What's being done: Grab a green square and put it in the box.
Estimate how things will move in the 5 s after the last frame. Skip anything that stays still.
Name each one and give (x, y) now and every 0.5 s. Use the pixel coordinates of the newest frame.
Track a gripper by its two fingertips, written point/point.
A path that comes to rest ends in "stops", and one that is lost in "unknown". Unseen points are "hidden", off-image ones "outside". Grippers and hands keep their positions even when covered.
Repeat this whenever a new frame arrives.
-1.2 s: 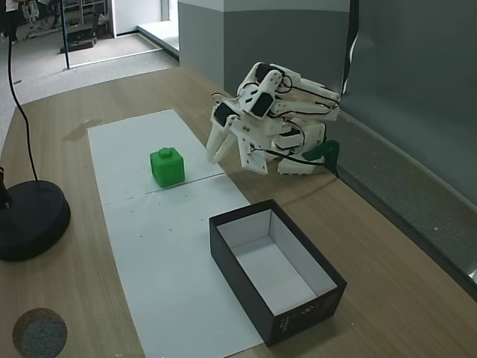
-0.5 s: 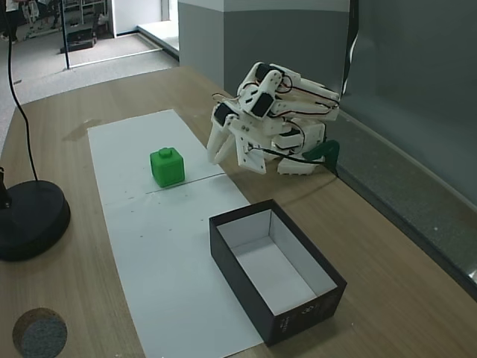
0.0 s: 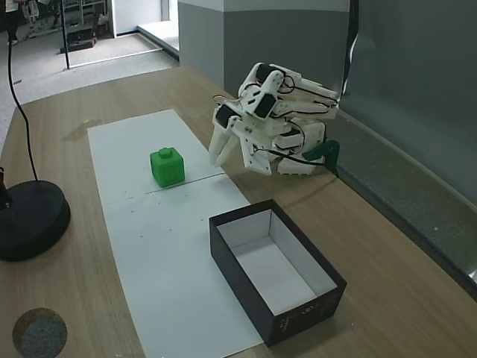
green cube block: (168, 167) (168, 167) (168, 167) (168, 167) (168, 167) (164, 153) (195, 139) (273, 163) (281, 211) (276, 220) (261, 245)
gripper: (214, 166)/(214, 166) (177, 110)/(161, 83) (186, 123)/(156, 110) (183, 154)/(151, 157) (182, 162)/(151, 166) (175, 169)/(157, 171) (198, 134)/(179, 134) (279, 182)/(278, 186) (276, 219)/(275, 226) (277, 218)/(272, 230) (223, 174)/(220, 174)

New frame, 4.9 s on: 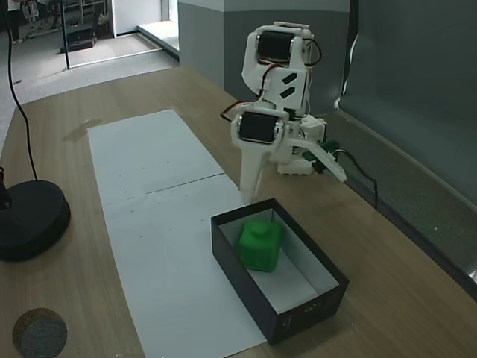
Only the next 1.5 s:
gripper: (251, 202)/(248, 204) (179, 64)/(177, 61) (200, 81)/(200, 81) (192, 134)/(192, 134)

